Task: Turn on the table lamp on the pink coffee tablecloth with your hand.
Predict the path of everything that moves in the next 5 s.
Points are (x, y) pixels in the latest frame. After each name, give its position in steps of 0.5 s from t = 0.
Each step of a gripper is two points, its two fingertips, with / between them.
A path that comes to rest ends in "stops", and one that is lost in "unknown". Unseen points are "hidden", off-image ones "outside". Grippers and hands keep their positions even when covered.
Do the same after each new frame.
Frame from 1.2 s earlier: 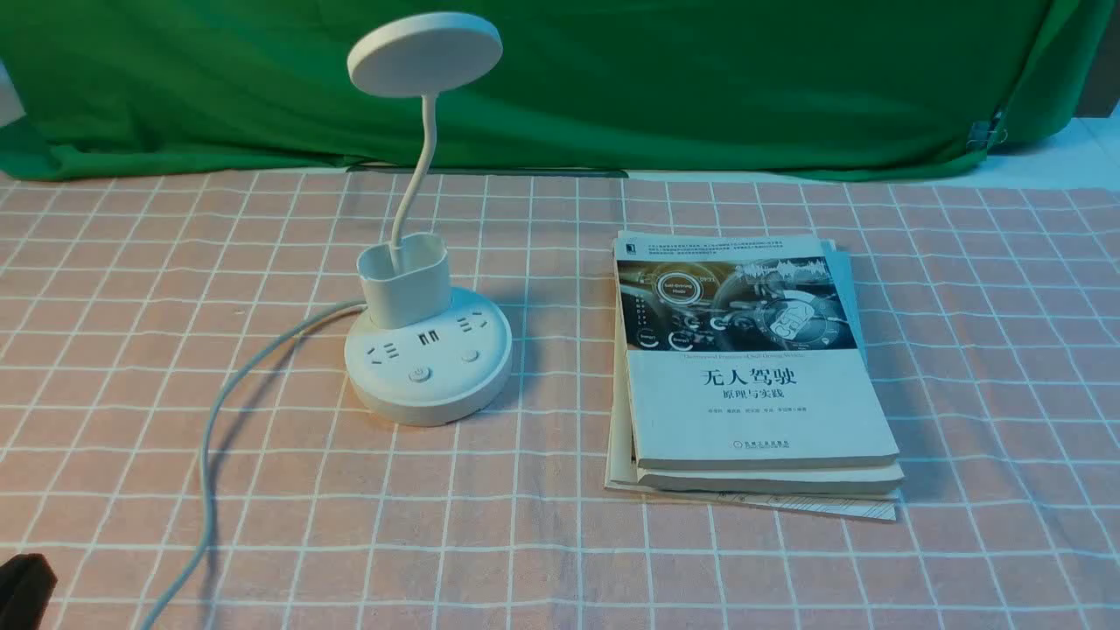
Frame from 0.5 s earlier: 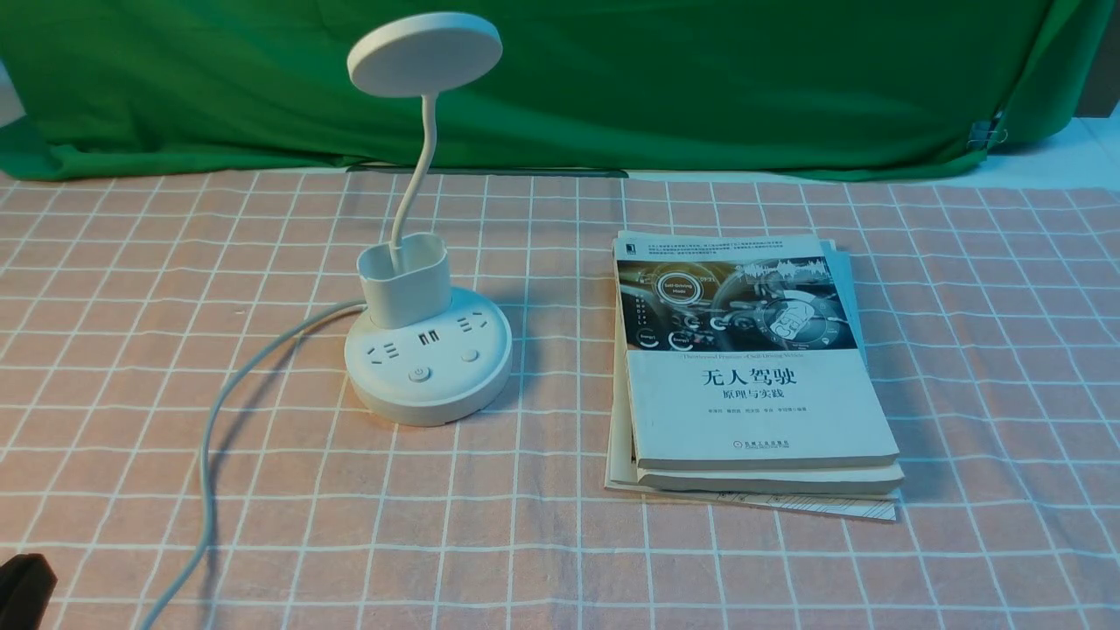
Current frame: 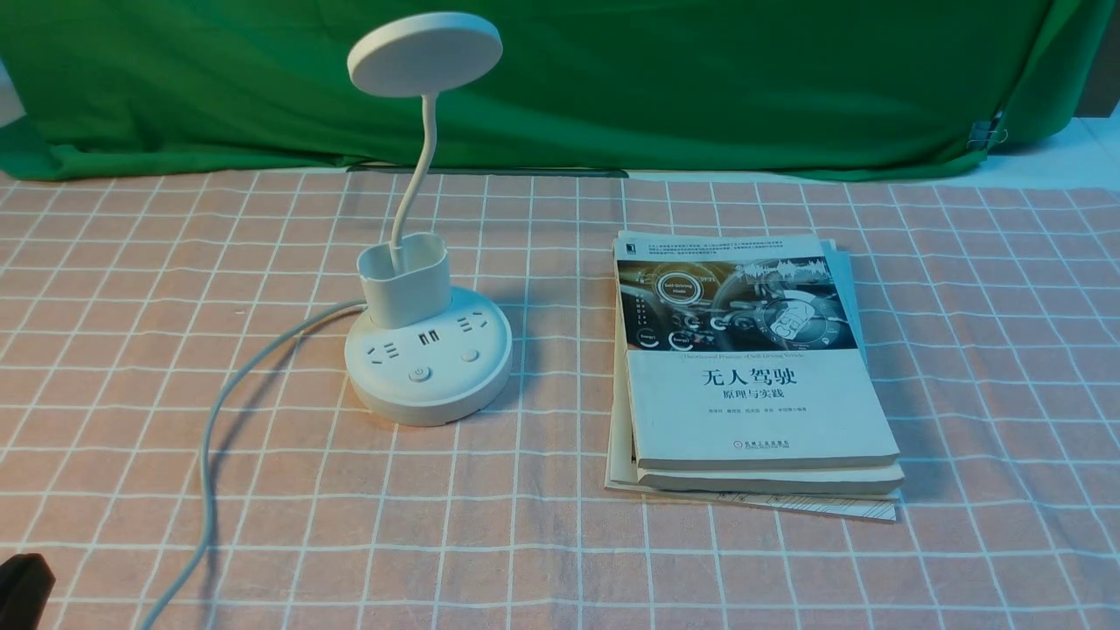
robot's left gripper: (35, 555)/(36, 555) outside outside (211, 391)/(212, 390) (460, 328)/(461, 328) (480, 327)/(482, 327) (490, 323)/(492, 323) (485, 291)/(487, 291) (478, 333)/(481, 334) (480, 329)/(483, 330) (483, 342)/(486, 342)

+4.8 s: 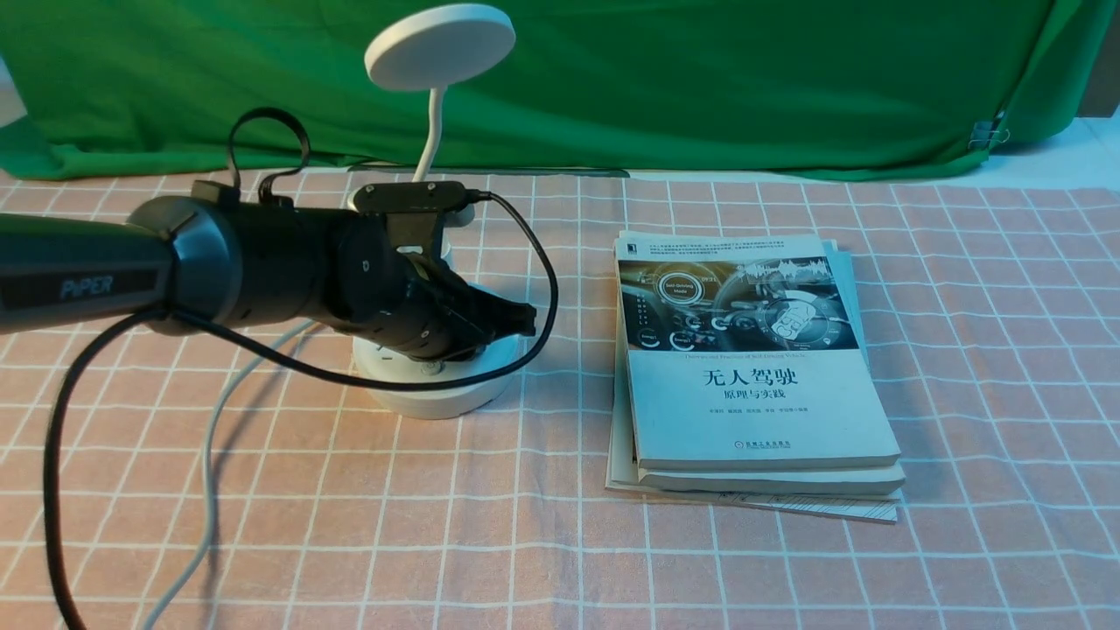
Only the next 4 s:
robot's left gripper: (483, 340)/(485, 340) (485, 347)/(487, 348) (472, 289)/(475, 289) (322, 414)/(326, 415) (87, 386)/(91, 388) outside (23, 564)/(27, 564) (33, 570)/(38, 571) (32, 570)/(37, 570)

